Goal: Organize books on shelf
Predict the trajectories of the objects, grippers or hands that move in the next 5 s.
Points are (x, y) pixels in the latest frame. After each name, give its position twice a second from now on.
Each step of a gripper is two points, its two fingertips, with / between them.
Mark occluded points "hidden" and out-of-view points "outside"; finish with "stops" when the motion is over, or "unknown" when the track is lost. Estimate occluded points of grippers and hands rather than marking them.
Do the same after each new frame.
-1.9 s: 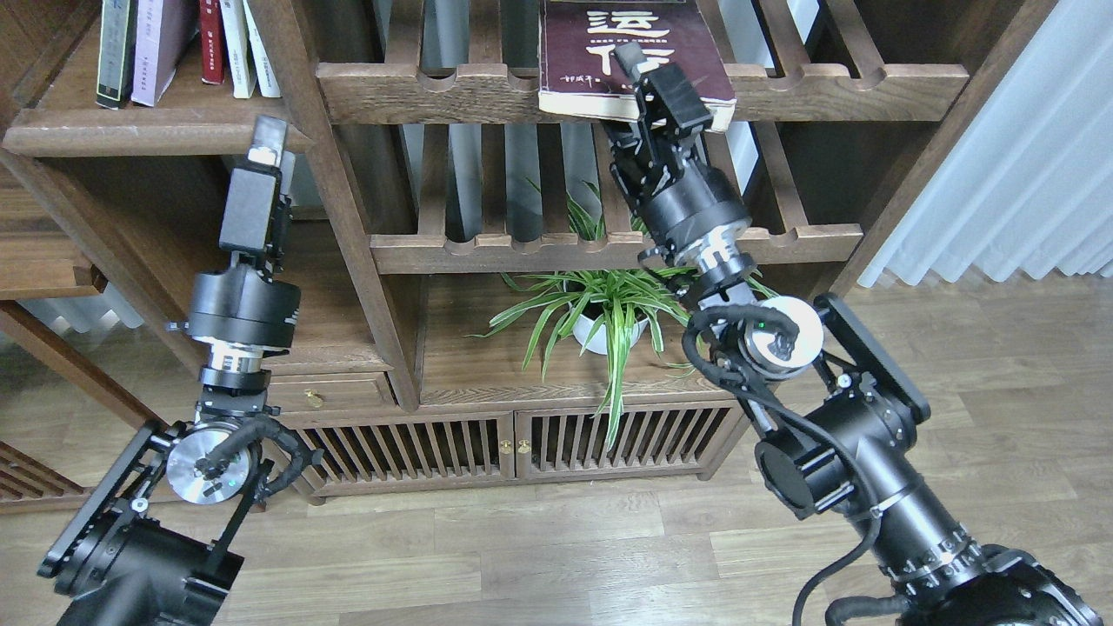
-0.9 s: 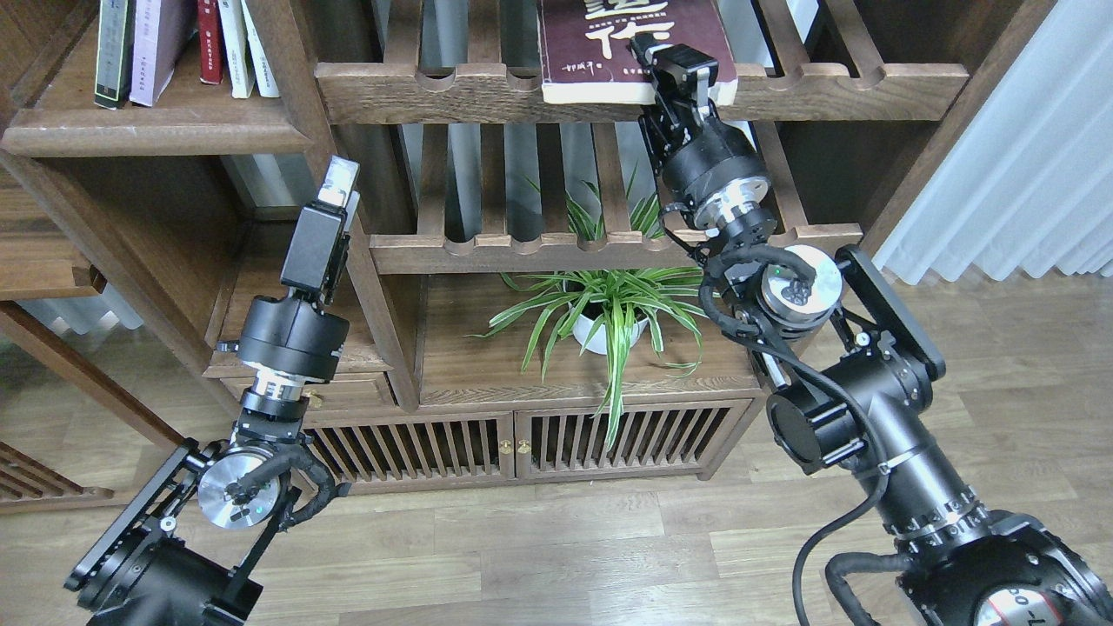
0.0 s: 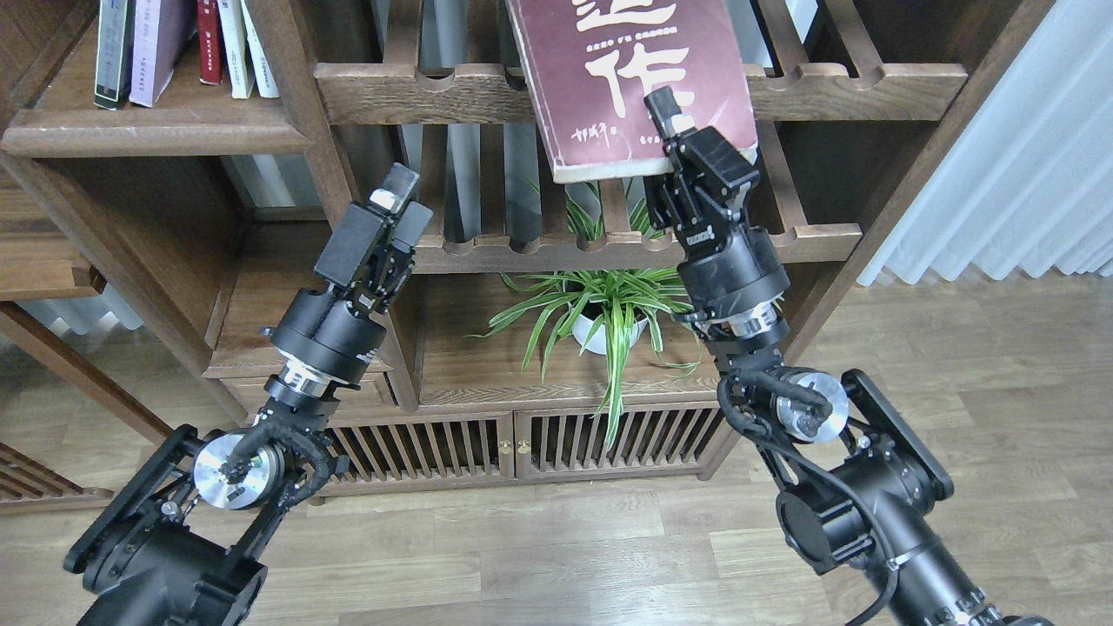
maroon book with white Chinese characters: (628, 49) (564, 125) (506, 175) (478, 207) (468, 214) (464, 216) (462, 221) (420, 221) (312, 196) (174, 103) (91, 14)
robot's left gripper: (403, 165)/(486, 217) (366, 142)/(445, 196) (378, 164)/(450, 217) (412, 185)/(475, 238) (452, 209)/(479, 235) (455, 224)/(460, 229) (454, 226)/(458, 231) (422, 231)/(425, 234) (327, 212)/(327, 212) (152, 87)/(152, 87) outside
robot's right gripper: (643, 106)/(640, 107) (595, 166)/(594, 167) (537, 221)/(535, 223) (512, 256)/(511, 257) (501, 260)/(500, 261) (485, 270)/(482, 273) (509, 260)/(466, 302) (612, 208)/(550, 249) (647, 201)/(585, 237) (635, 200)/(573, 238) (632, 202)/(570, 241)

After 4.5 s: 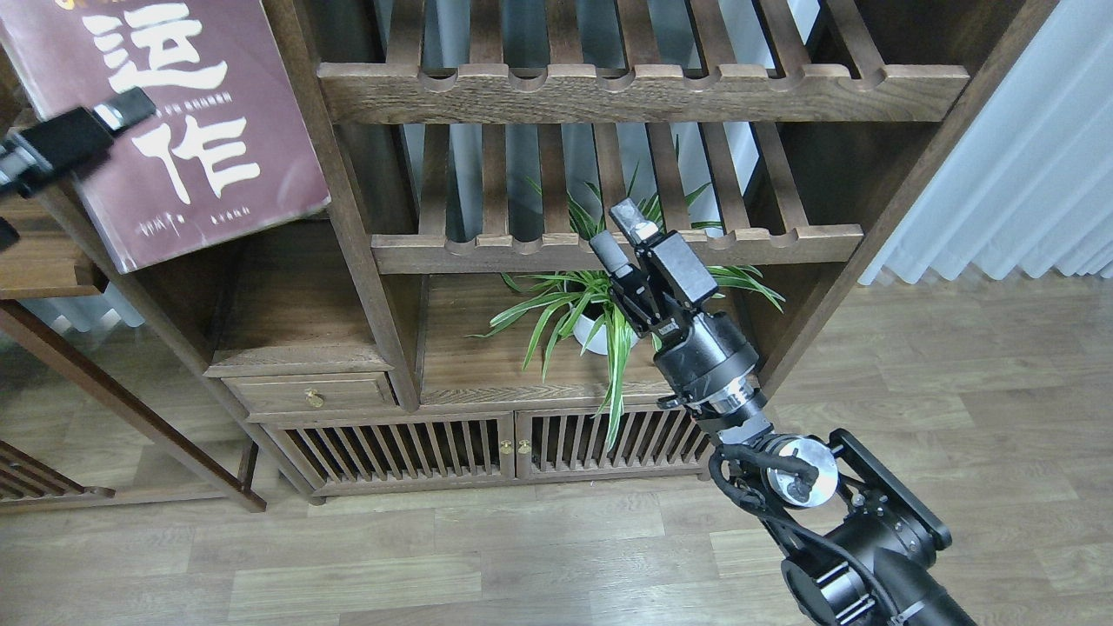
maroon book with white Chinese characters: (169, 99) (88, 10) hidden hidden (21, 10) hidden hidden hidden hidden (20, 3) (51, 13)
robot's left gripper: (148, 80)/(148, 80) outside outside outside outside outside outside outside outside outside outside
robot's right gripper: (635, 201)/(573, 239) (632, 202)/(570, 241) (629, 202)/(567, 241) (629, 202)/(568, 242) (627, 203)/(566, 242) (628, 207)/(567, 245) (625, 210)/(564, 249) (621, 213)/(560, 252) (621, 212)/(560, 251) (609, 209)/(547, 248) (608, 208)/(546, 248)

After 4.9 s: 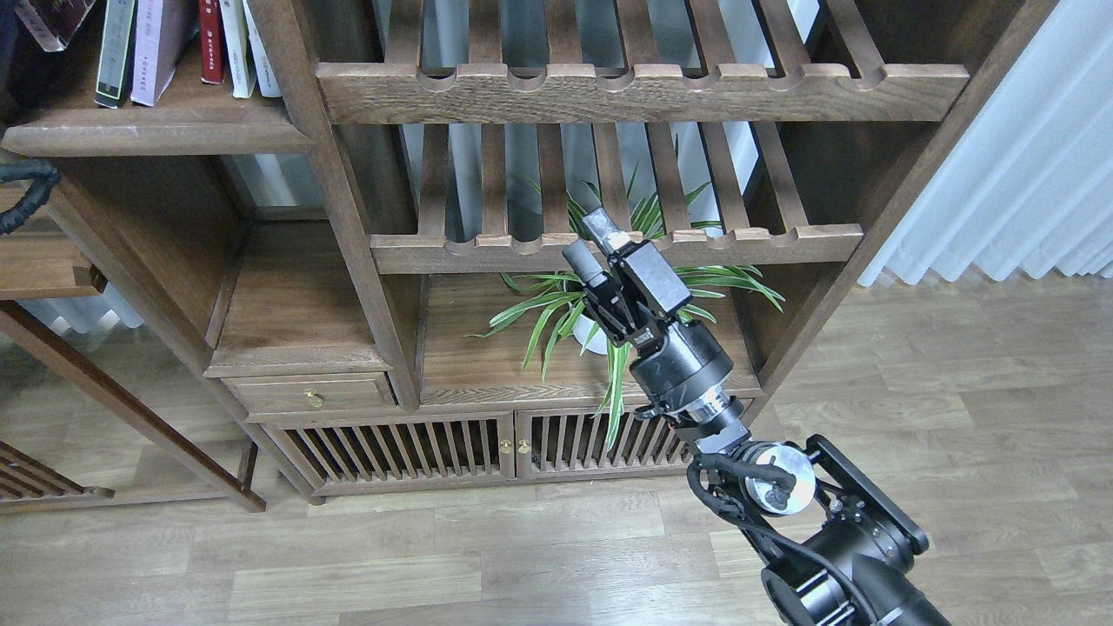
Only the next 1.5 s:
maroon book with white Chinese characters: (49, 7) (61, 43) (82, 47) hidden

